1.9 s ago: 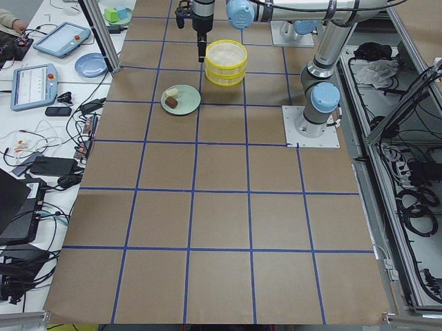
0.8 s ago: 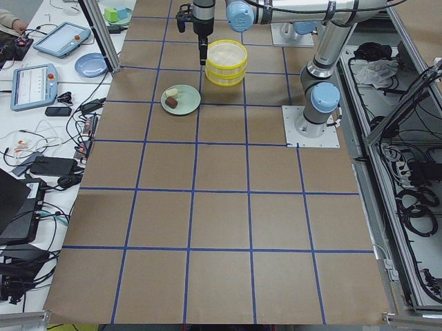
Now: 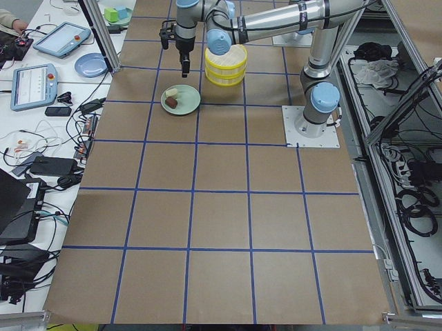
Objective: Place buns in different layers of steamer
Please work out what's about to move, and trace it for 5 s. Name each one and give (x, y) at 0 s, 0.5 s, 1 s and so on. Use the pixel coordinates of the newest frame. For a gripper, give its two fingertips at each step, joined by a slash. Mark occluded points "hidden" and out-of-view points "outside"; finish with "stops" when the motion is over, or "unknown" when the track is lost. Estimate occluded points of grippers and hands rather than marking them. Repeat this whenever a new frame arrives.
white bun: (171, 92) (171, 92) (171, 92) (171, 92) (171, 92) (174, 86) (177, 78) (180, 69) (196, 64) (217, 60) (232, 58)
yellow steamer layer: (226, 57) (226, 57) (226, 57) (226, 57) (226, 57) (225, 45) (223, 30) (221, 14) hidden hidden hidden
robot's left gripper: (185, 78)/(183, 64) (177, 87)/(171, 72) (177, 94)/(170, 80) (179, 98)/(171, 85) (180, 99)/(173, 88) (177, 96)/(175, 93) (175, 87)/(174, 85) (181, 74)/(180, 73) (206, 57)/(205, 56) (225, 56)/(224, 55) (232, 56)/(228, 52)
robot's right gripper: outside (217, 0)/outside (223, 17)/(223, 7) (231, 39)/(229, 29) (231, 47)/(230, 40) (231, 45)/(230, 43) (222, 31)/(222, 30) (217, 5)/(217, 5) outside stops

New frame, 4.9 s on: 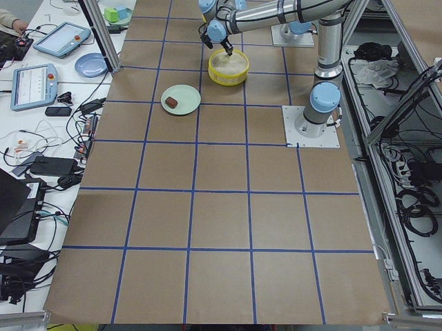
brown bun: (171, 103) (171, 103) (171, 103) (171, 103) (171, 103) (171, 103) (171, 103) (171, 103) (173, 98) (175, 90) (178, 81)
yellow steamer layer: hidden hidden (227, 25) (228, 35) (229, 54) stops
robot's left gripper: (231, 55)/(229, 54) (230, 58)/(222, 50) (216, 68)/(210, 57) (195, 84)/(196, 73) (177, 92)/(182, 83) (171, 99)/(178, 89) (171, 105)/(179, 96) (171, 108)/(178, 99) (172, 105)/(174, 103) (173, 97)/(174, 95) (180, 85)/(181, 83)
robot's right gripper: outside outside (226, 4)/(226, 3) (227, 22)/(227, 21) (226, 39)/(226, 38) (227, 40)/(227, 39) stops

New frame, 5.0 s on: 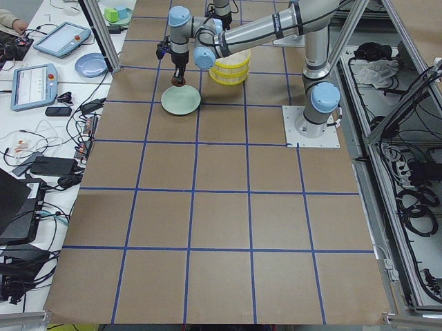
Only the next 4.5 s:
brown bun: (178, 81) (187, 71) (196, 61) (205, 51) (215, 51) (224, 51) (229, 53) stops
robot's left gripper: (180, 85)/(181, 83) (183, 80)/(184, 78) (192, 66)/(192, 64) (208, 53)/(207, 51) (223, 45)/(223, 44) (230, 48)/(225, 40) (228, 50)/(221, 39) (211, 53)/(207, 40) (198, 60)/(199, 47) (199, 62)/(199, 49)
robot's right gripper: (229, 42)/(228, 41) (222, 39)/(221, 29) (205, 19)/(206, 7) outside outside outside outside outside stops

